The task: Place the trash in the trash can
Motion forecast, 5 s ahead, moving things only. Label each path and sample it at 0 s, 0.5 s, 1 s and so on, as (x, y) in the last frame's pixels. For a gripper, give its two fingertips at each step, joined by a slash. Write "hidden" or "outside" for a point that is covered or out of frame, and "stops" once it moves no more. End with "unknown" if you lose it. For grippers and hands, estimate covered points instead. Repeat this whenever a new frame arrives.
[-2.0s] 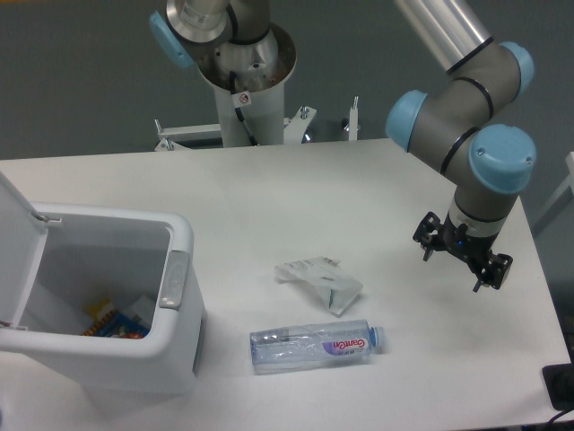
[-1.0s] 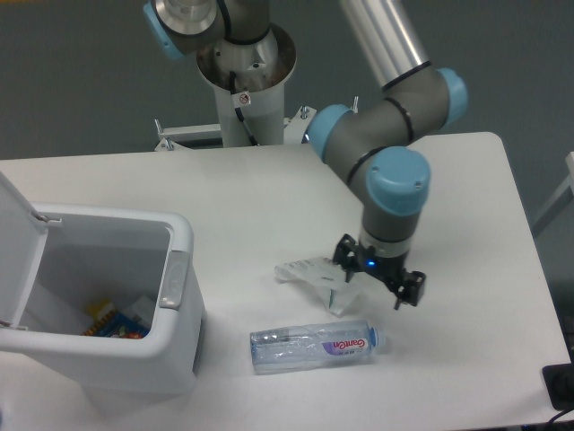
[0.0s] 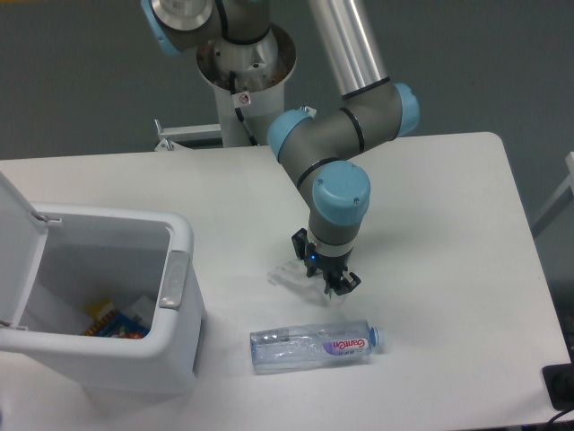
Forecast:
crumpled white wrapper: (310, 282) (326, 299) (353, 292) (366, 287) (377, 299) (353, 305) (248, 288) (134, 272) (121, 290) (139, 318) (139, 322)
gripper: (329, 289)/(311, 271) (336, 287)/(335, 286) (356, 278)/(356, 278) (367, 269)/(367, 269) (371, 281)/(371, 281) (360, 289)/(360, 289) (247, 269)/(247, 269) (113, 247)/(113, 247) (124, 265)/(86, 239) (203, 294)/(138, 258) (371, 315)/(302, 291)

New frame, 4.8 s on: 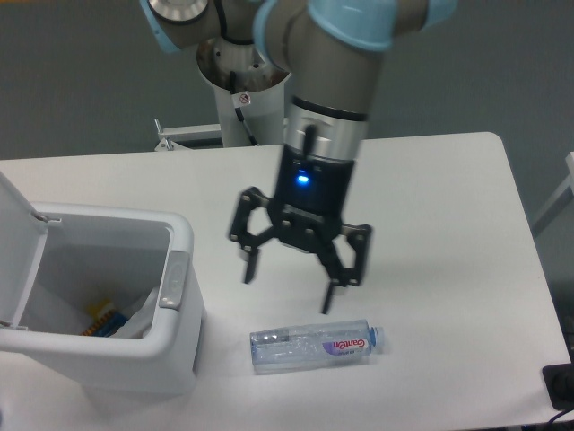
clear plastic water bottle: (316, 346) (316, 346) (316, 346) (316, 346) (316, 346) (317, 345) (325, 342) (332, 339) (361, 352) (339, 378) (290, 370)
gripper: (308, 309)/(238, 280) (386, 342)/(322, 316) (362, 370)/(312, 336) (334, 379)/(292, 341) (288, 373)/(256, 332) (281, 364)/(254, 323) (284, 367)/(266, 339) (290, 370)/(279, 354) (344, 393)/(328, 378) (339, 416)/(319, 403) (280, 422)/(259, 407)

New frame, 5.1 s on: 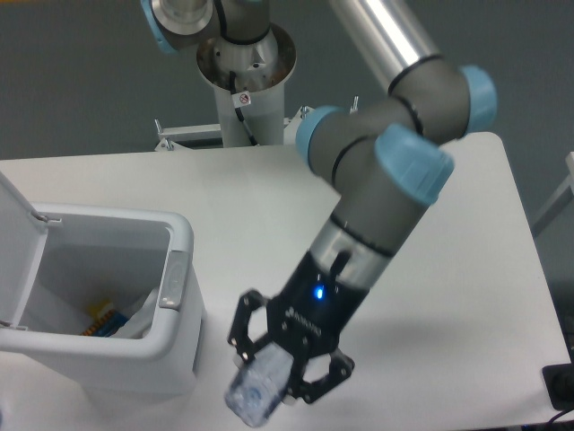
clear plastic water bottle: (278, 366) (223, 318) (167, 270) (101, 254) (100, 288) (119, 323) (115, 328) stops
gripper: (272, 412)/(250, 396) (224, 338)/(200, 314) (161, 285)/(139, 257) (64, 268)/(45, 235) (58, 289)/(26, 226) (78, 301)/(39, 225) (268, 319)/(213, 258) (404, 340)/(344, 301) (481, 341)/(422, 317) (509, 299)/(458, 272) (522, 271)/(475, 242)

